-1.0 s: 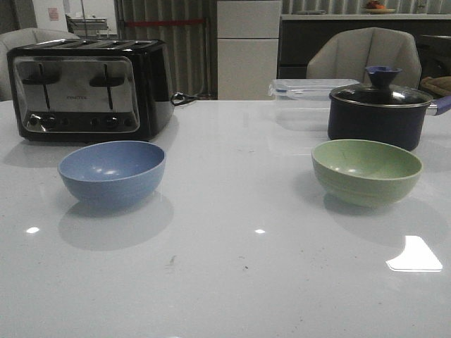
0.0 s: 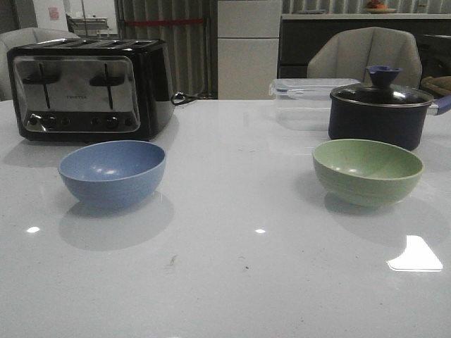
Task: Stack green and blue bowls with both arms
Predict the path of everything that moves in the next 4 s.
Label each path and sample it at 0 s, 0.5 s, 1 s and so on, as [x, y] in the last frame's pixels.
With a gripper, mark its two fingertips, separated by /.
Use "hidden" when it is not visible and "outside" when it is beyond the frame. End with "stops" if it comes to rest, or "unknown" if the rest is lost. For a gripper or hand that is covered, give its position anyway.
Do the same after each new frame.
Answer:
green bowl: [367, 173] [367, 173] [367, 173] [367, 173] [367, 173] [368, 169] [370, 159] [296, 142] [236, 203]
black robot gripper: outside outside outside outside outside [427, 142]/[443, 142] [409, 155]/[425, 156] [330, 139]/[348, 138] [273, 191]/[291, 187]

